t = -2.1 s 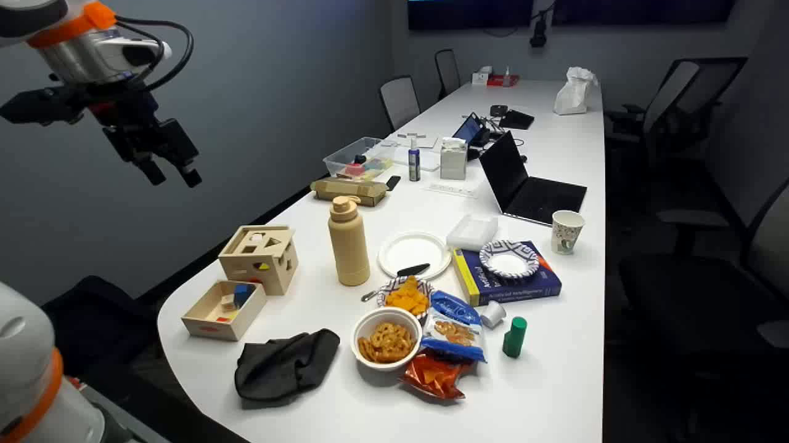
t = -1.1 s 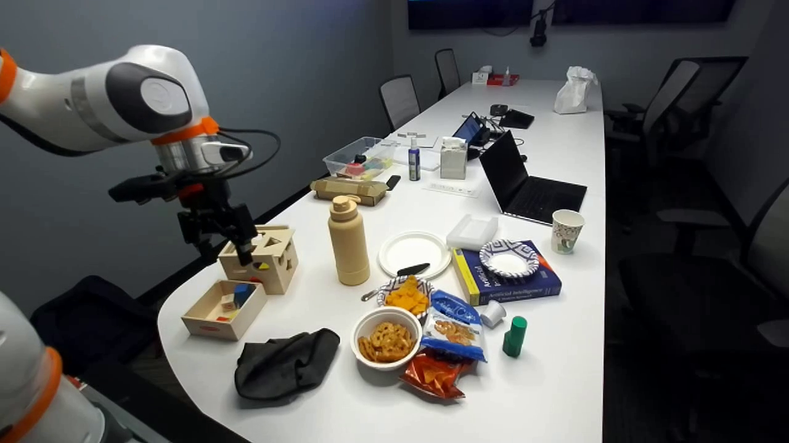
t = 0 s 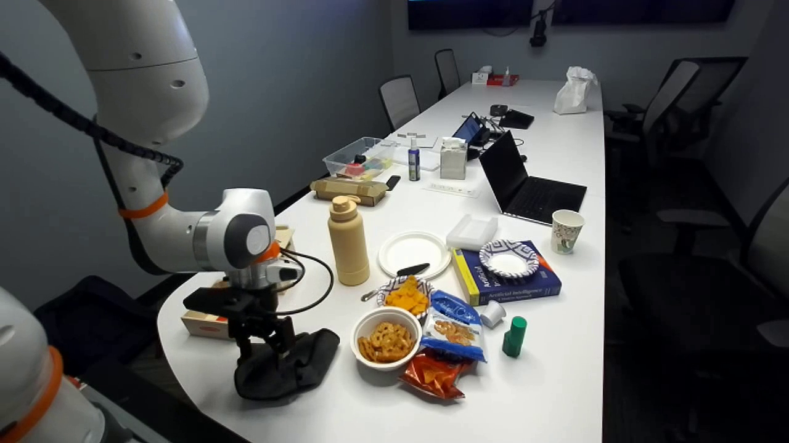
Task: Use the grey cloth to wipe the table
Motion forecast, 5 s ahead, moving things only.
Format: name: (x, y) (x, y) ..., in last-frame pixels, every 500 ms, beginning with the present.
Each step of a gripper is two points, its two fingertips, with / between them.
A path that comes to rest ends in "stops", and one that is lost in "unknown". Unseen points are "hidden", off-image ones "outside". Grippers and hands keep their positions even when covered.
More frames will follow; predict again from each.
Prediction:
dark grey cloth: (285, 365) (285, 365) (286, 365) (287, 358) (290, 345) (301, 332) (304, 326) (307, 327) (315, 325) (321, 326) (327, 329)
gripper: (281, 366)/(248, 358) (265, 376)/(245, 369) (257, 364)/(256, 363) (251, 348)/(250, 348) (274, 310)/(273, 310) (294, 290)/(294, 290) (282, 293)/(281, 293) (290, 291)/(289, 291) (307, 286)/(306, 286) (323, 287)/(322, 287) (342, 292)/(341, 292)

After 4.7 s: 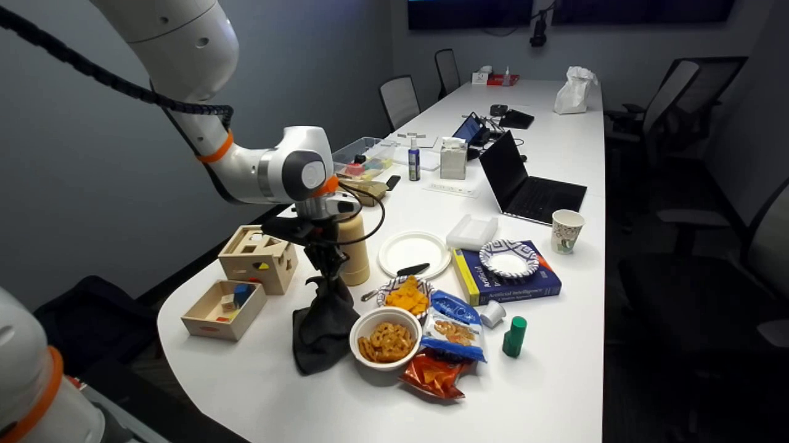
dark grey cloth: (324, 327) (329, 330) (328, 333) (301, 341) (274, 324) (240, 343) (213, 345) (209, 335) (239, 333) (261, 334) (275, 336)
gripper: (333, 288)/(332, 288) (346, 297)/(345, 297) (326, 306)/(326, 306) (270, 327)/(269, 327) (245, 303)/(243, 302) (205, 295)/(203, 294) (172, 302)/(170, 302) (174, 287)/(172, 286) (214, 286)/(213, 286) (246, 289)/(245, 289) (267, 289)/(266, 288)

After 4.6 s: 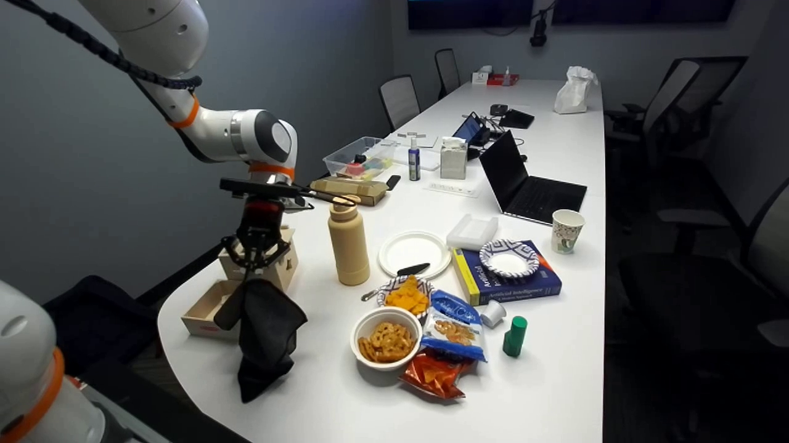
dark grey cloth: (265, 335) (277, 336) (289, 338) (298, 339) (303, 340) stops
gripper: (251, 289)/(250, 289) (272, 288)/(271, 288) (290, 288)/(289, 288) (307, 289)/(305, 289) (339, 284)/(321, 283) (355, 275)/(332, 271) (319, 287)/(298, 276) (304, 320)/(284, 300) (308, 327)/(286, 306) (309, 337)/(287, 314) (305, 341)/(293, 328)

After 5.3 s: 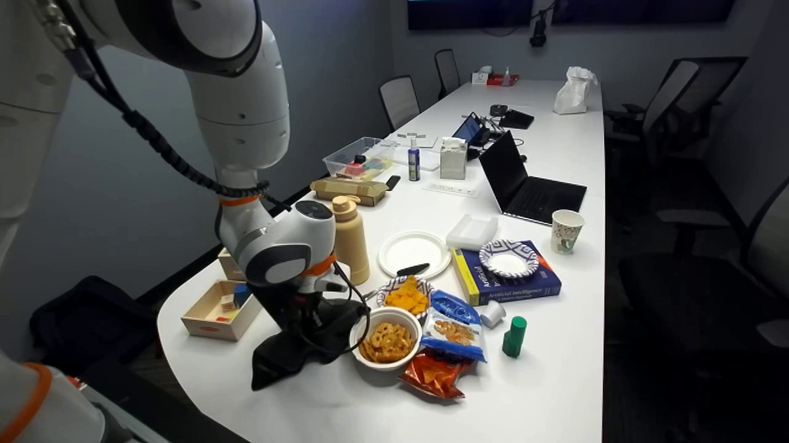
dark grey cloth: (307, 340) (307, 340) (308, 340) (313, 326) (316, 311) (307, 319) (318, 332) (317, 317) (293, 324) (297, 349) (310, 342)
gripper: (303, 336)/(298, 331) (283, 325)/(281, 324) (286, 339)/(285, 338) (312, 317)/(311, 315) (299, 297)/(298, 296) (288, 316)/(287, 315) (311, 326)/(310, 324) (309, 301)/(307, 300) (271, 316)/(269, 315) (280, 339)/(279, 337) (309, 328)/(308, 326)

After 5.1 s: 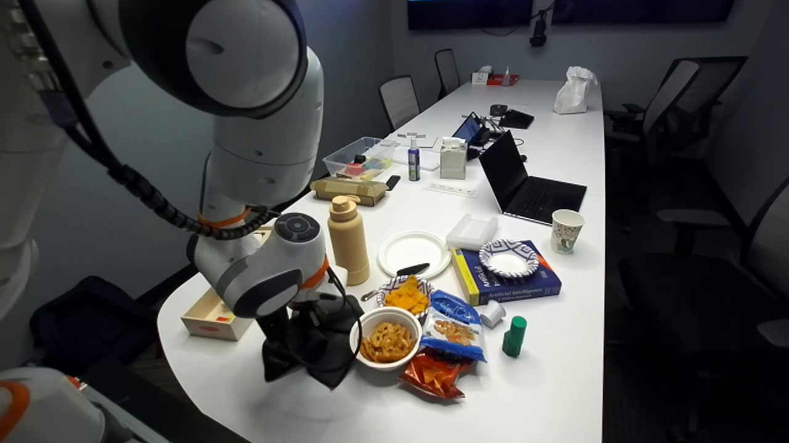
dark grey cloth: (313, 340) (312, 351) (311, 362) (310, 366) (297, 349) (275, 338) (286, 325) (298, 312) (302, 312) (302, 332) (318, 350)
gripper: (304, 322)/(303, 320) (266, 332)/(264, 331) (284, 350)/(284, 348) (311, 357)/(310, 355) (287, 324)/(286, 322) (256, 326)/(255, 324) (294, 322)/(293, 321) (306, 290)/(305, 289) (282, 297)/(281, 296) (281, 327)/(280, 325) (300, 342)/(299, 341)

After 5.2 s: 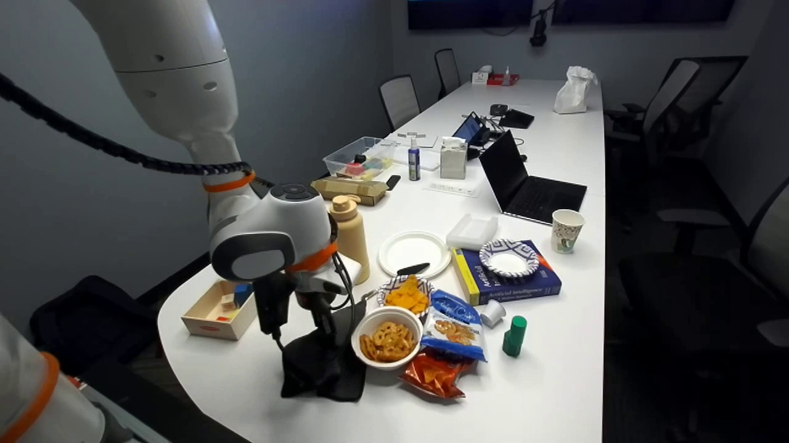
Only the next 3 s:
dark grey cloth: (324, 357) (353, 389) (355, 388) (372, 399) (376, 405) (374, 408) (367, 411)
white bowl of pretzels: (387, 338) (399, 342) (400, 344) stops
red snack bag: (436, 374) (448, 379) (449, 379) stops
gripper: (326, 339)/(325, 338) (350, 367)/(350, 366) (341, 375)/(341, 373) (358, 383)/(358, 380) (360, 387)/(361, 382) (356, 396)/(361, 367) (358, 351)/(351, 318)

